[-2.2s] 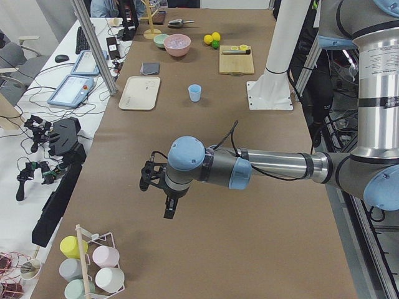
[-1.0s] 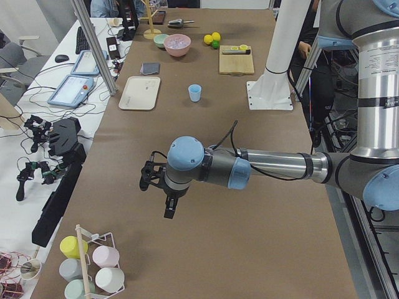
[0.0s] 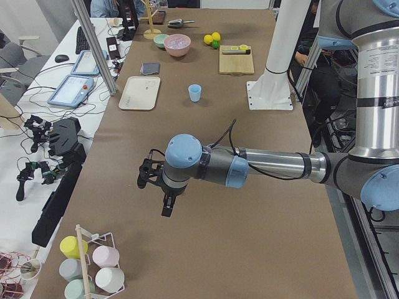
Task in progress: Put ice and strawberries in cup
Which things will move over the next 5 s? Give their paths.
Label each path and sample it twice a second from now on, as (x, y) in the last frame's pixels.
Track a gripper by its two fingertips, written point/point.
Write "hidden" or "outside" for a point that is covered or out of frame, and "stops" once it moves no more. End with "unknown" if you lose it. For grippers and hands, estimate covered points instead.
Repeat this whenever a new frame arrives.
robot's left gripper: (166, 212)/(171, 188) (167, 213)/(173, 189) (166, 212)/(172, 188) (166, 211)/(171, 188) (165, 211)/(171, 188) (164, 210)/(170, 187) (162, 207)/(169, 184) (162, 206)/(168, 183) (160, 205)/(168, 182) (159, 203)/(166, 181) (157, 202)/(165, 179)
robot's right gripper: (204, 0)/outside (204, 0)/outside (204, 0)/outside (202, 3)/outside (193, 10)/(194, 5) (182, 33)/(183, 26) (180, 46)/(181, 40) (179, 48)/(179, 42) (178, 48)/(178, 41) (180, 52)/(179, 46) (180, 52)/(180, 47)

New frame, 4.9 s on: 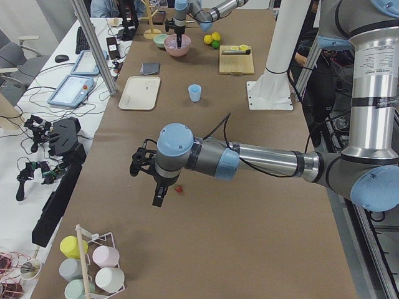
robot's left gripper: (158, 202)/(165, 179) (157, 201)/(165, 178) (156, 198)/(164, 176) (155, 198)/(163, 176) (156, 198)/(164, 176) (156, 197)/(165, 176) (156, 198)/(165, 176) (155, 196)/(164, 175) (153, 194)/(162, 173) (152, 192)/(162, 171) (152, 190)/(162, 170)
robot's right gripper: (180, 53)/(180, 47) (180, 52)/(180, 47) (179, 50)/(179, 48) (175, 43)/(175, 42) (176, 56)/(176, 55) (189, 78)/(190, 76) (196, 85)/(196, 84) (197, 88)/(198, 84) (193, 65)/(196, 60) (181, 33)/(182, 29) (176, 34)/(175, 28)

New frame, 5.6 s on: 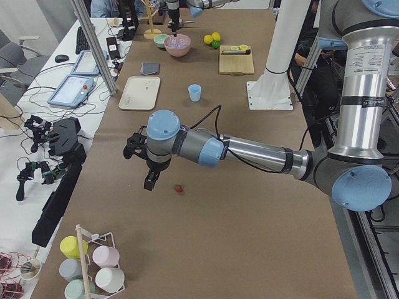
robot's left gripper: (151, 187)/(161, 167) (147, 183)/(158, 164) (146, 181)/(157, 162) (145, 180)/(156, 160) (144, 178)/(156, 159) (144, 177)/(155, 158) (143, 177)/(155, 158) (143, 176)/(154, 157) (142, 177)/(154, 158) (143, 180)/(154, 161) (143, 182)/(154, 163)
robot's right gripper: (177, 39)/(179, 33) (182, 47)/(186, 40) (184, 50)/(188, 44) (186, 49)/(188, 45) (187, 51)/(189, 46) (188, 52)/(191, 48) (189, 52)/(191, 50) (187, 46)/(188, 44) (185, 36)/(186, 35) (189, 56)/(190, 55) (191, 81)/(192, 79)

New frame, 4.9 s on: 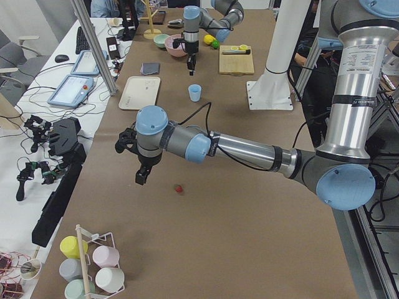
robot's right gripper: (191, 77)/(193, 75) (190, 86)/(191, 84) (195, 89)/(196, 87) (191, 83)/(195, 77) (184, 51)/(187, 45) (177, 31)/(177, 24) (177, 31)/(178, 24) (179, 40)/(179, 32) (179, 45)/(175, 38) (183, 44)/(177, 38) (183, 44)/(178, 39)

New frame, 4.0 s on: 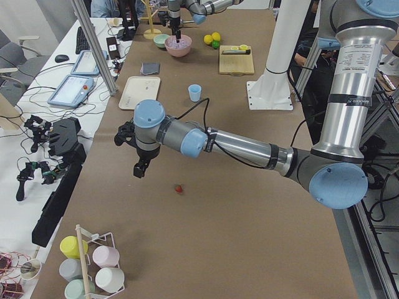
robot's right gripper: (179, 45)/(175, 38) (183, 43)/(177, 38) (183, 44)/(178, 39) (183, 45)/(179, 42) (184, 47)/(180, 44) (184, 47)/(180, 44) (185, 48)/(181, 45) (184, 48)/(183, 46) (181, 44)/(180, 43) (180, 41)/(179, 40) (189, 61)/(189, 59)

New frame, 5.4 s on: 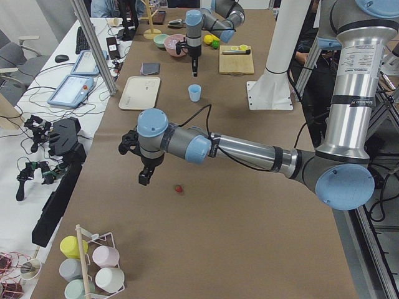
red strawberry: (178, 188) (178, 188) (178, 188) (178, 188) (178, 188) (178, 188) (178, 188) (178, 188) (177, 184) (168, 166) (160, 147)
robot's left gripper: (147, 182)/(158, 163) (147, 183)/(157, 164) (146, 182)/(156, 163) (142, 175)/(154, 157) (146, 166)/(158, 149) (160, 179)/(170, 164) (166, 194)/(176, 179) (170, 194)/(179, 180) (172, 193)/(180, 182) (174, 191)/(178, 186) (157, 170)/(160, 165)
robot's right gripper: (196, 78)/(196, 76) (193, 85)/(193, 83) (195, 88)/(195, 85) (190, 79)/(191, 72) (189, 54)/(190, 49) (189, 46)/(189, 40) stops

